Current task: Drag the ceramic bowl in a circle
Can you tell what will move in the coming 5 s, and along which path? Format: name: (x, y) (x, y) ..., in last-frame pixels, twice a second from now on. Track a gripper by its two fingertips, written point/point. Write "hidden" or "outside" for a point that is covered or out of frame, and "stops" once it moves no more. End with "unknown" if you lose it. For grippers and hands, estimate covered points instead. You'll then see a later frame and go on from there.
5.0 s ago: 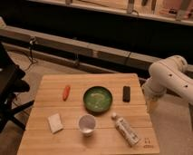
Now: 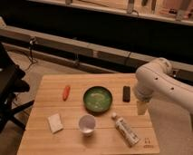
robot's right gripper: (139, 115)/(133, 93) (131, 109)/(119, 89) (120, 107)/(107, 89) (116, 108)/(102, 90) (119, 109)/(105, 91) (116, 108)/(102, 92) (114, 110)/(100, 93) (114, 110)/(100, 94) (113, 110)/(99, 96) (112, 111)/(98, 97) (111, 112)/(97, 98)

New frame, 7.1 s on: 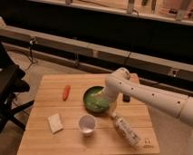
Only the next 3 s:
robot's right gripper: (111, 112)/(97, 99) (111, 111)/(96, 99) (111, 111)/(96, 99) (112, 112)/(99, 99) (111, 111)/(103, 104) (107, 107)/(106, 107) (108, 107)/(107, 106)

